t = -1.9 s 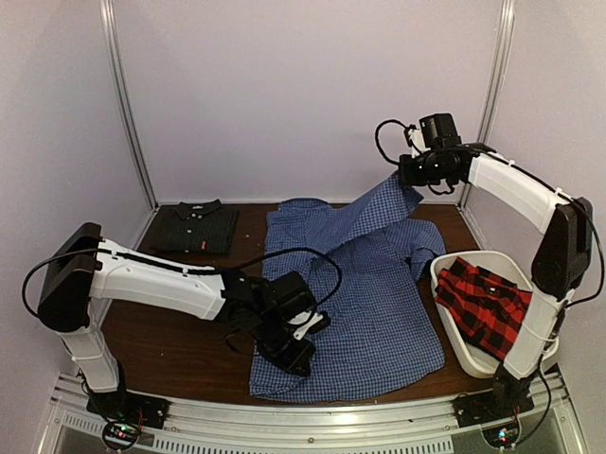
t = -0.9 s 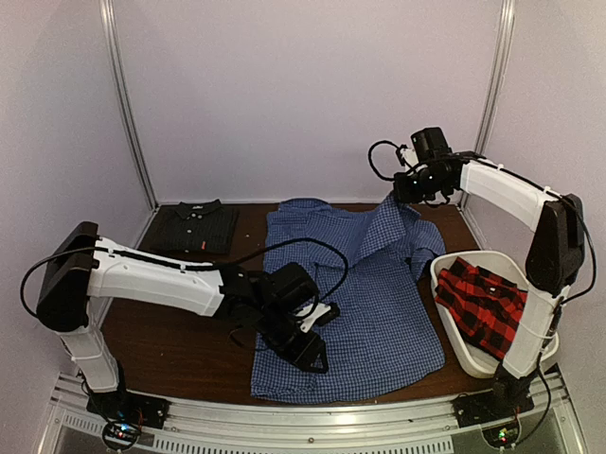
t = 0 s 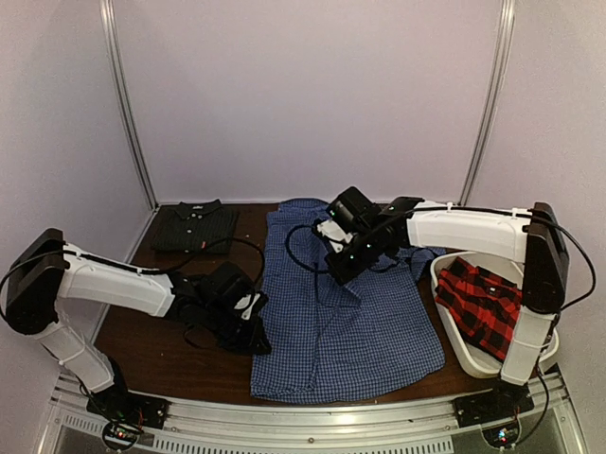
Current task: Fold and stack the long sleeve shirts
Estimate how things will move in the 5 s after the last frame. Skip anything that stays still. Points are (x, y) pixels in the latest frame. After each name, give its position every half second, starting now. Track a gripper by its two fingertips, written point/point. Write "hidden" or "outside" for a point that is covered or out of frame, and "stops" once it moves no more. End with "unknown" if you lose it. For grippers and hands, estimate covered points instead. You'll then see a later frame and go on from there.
robot's left gripper: (265, 351)/(270, 351) (265, 342)/(274, 342) (269, 332)/(283, 331) (274, 325)/(289, 323) (281, 326)/(295, 325) (293, 321)/(293, 321) (286, 324)/(286, 324) (272, 344)/(272, 344) (264, 353)/(264, 353) (258, 360)/(260, 360) (265, 356)/(269, 356)
robot's right gripper: (334, 273)/(334, 273) (300, 301)/(305, 298) (289, 289)/(307, 281) (314, 298)/(334, 290) (318, 310)/(336, 301) (324, 306)/(324, 306) (316, 330)/(317, 330) (301, 342)/(314, 334) (301, 317)/(321, 307) (303, 317)/(323, 308) (294, 320)/(307, 315)

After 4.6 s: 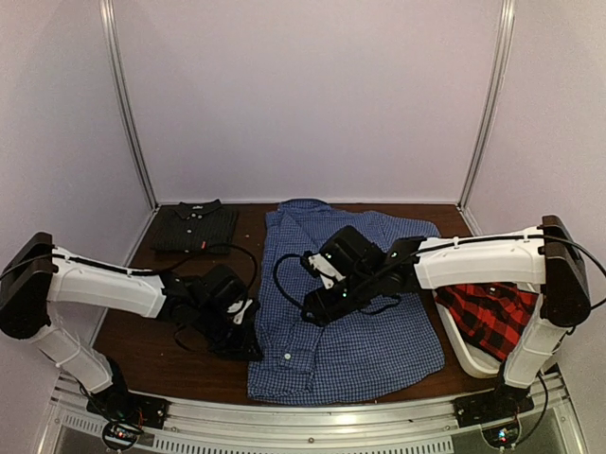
blue checked long sleeve shirt: (342, 306) (342, 306) (344, 308) (344, 308) (335, 303) (324, 297) (313, 291) stops
robot's left gripper: (255, 358)/(262, 357) (264, 372)/(267, 372) (262, 396)/(264, 396) (272, 323)/(276, 322) (278, 285)/(280, 284) (264, 278)/(266, 277) (245, 261)/(248, 260) (260, 248)/(265, 246) (330, 296)/(336, 296) (334, 324)/(340, 326) (333, 335)/(339, 337)
robot's right gripper: (303, 317)/(322, 309) (293, 324)/(303, 321) (302, 343)/(310, 341) (317, 306)/(329, 303) (347, 269)/(363, 267) (356, 275)/(373, 274) (371, 273)/(390, 272) (398, 239)/(421, 243) (410, 223)/(432, 231) (424, 236)/(445, 242) (420, 247)/(437, 251)

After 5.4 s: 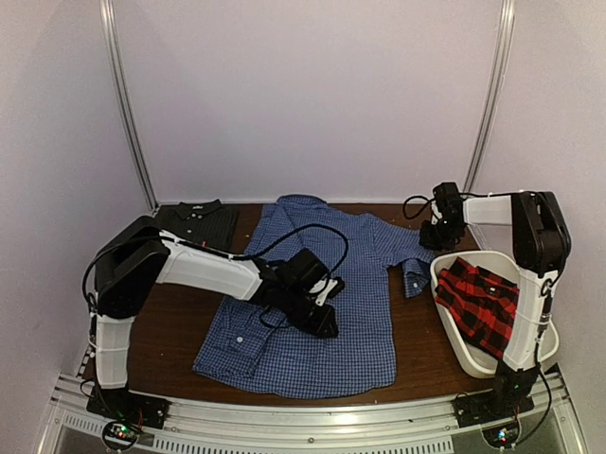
robot's left gripper: (330, 332)/(336, 334) (307, 297)/(313, 298) (298, 299)/(305, 299) (299, 295)/(305, 296) (300, 293)/(306, 293) (300, 288)/(307, 288) (298, 277)/(304, 275) (265, 285)/(274, 280) (273, 285)/(283, 277) (270, 287)/(277, 283) (276, 269)/(276, 269)
robot's right gripper: (425, 245)/(426, 245) (357, 220)/(362, 220) (342, 237)/(366, 237) (378, 263)/(403, 265) (392, 277)/(408, 279) (388, 260)/(388, 260) (325, 233)/(325, 233) (275, 270)/(276, 270) (274, 255)/(284, 255) (298, 255)/(311, 255) (348, 266)/(363, 268)

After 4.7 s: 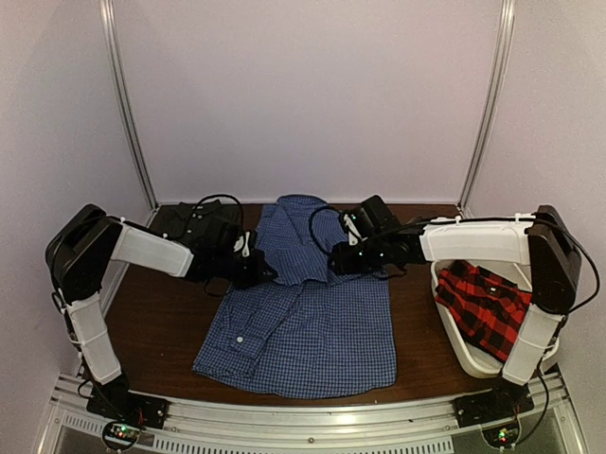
blue checked long sleeve shirt: (304, 305) (304, 305) (311, 300) (317, 297) (317, 297) (316, 296) (316, 295) (307, 290) (298, 288) (293, 287) (291, 287)
robot's left gripper: (276, 275)/(276, 275) (277, 249)/(277, 249) (284, 227)/(284, 227) (290, 218)/(291, 218) (294, 216)/(294, 216) (297, 207)/(297, 207) (300, 202)/(300, 202) (282, 160)/(283, 160) (248, 151)/(248, 151) (236, 142)/(236, 142) (233, 136)/(233, 136)
robot's right gripper: (329, 264)/(345, 264) (359, 269)/(371, 271) (369, 252)/(379, 255) (379, 248)/(395, 251) (386, 307)/(405, 309) (408, 346)/(424, 348) (410, 352)/(412, 352) (382, 329)/(383, 329) (325, 341)/(325, 341) (308, 341)/(308, 341) (302, 340)/(302, 340)

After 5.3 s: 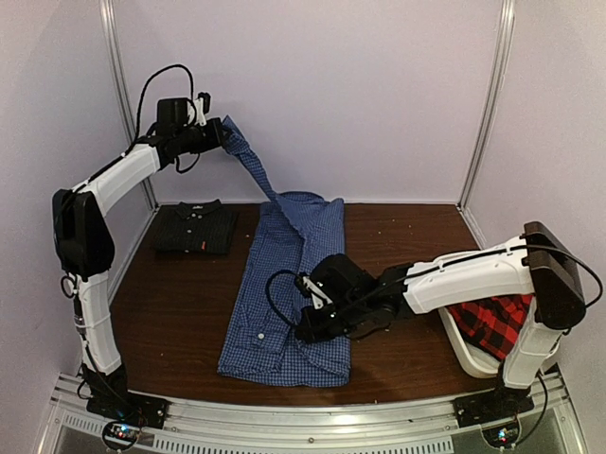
robot's left gripper: (231, 133)/(231, 133) (231, 133)/(232, 133) (242, 155)/(242, 155) (270, 179)/(270, 179) (307, 246)/(307, 247) (315, 295)/(316, 296) (303, 316)/(304, 317) (301, 320)/(303, 322) (300, 320)/(301, 322) (293, 329)/(297, 334) (284, 285)/(293, 290)
robot's right gripper: (295, 336)/(296, 336) (284, 341)/(284, 341) (273, 340)/(286, 338) (328, 248)/(350, 252) (355, 236)/(377, 243) (355, 242)/(377, 248) (354, 246)/(376, 252) (354, 249)/(376, 255) (353, 251)/(375, 257) (351, 255)/(373, 261) (346, 253)/(367, 258)

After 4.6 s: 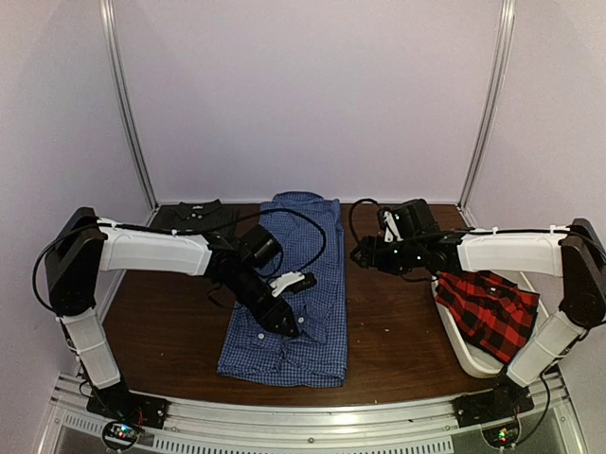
robot's left gripper: (291, 329)/(297, 336) (281, 269)/(291, 272) (277, 223)/(289, 222) (288, 220)/(300, 220) (294, 231)/(303, 231) (303, 226)/(303, 226) (299, 216)/(299, 216) (293, 224)/(293, 224) (284, 228)/(291, 227) (287, 214)/(292, 213) (284, 245)/(289, 244)
robot's right gripper: (351, 256)/(373, 261) (343, 248)/(364, 253) (331, 227)/(346, 231) (328, 215)/(337, 219) (331, 213)/(338, 217) (330, 208)/(336, 212) (330, 208)/(337, 212) (325, 214)/(330, 218) (326, 218)/(331, 222) (323, 207)/(327, 211) (300, 238)/(306, 241)

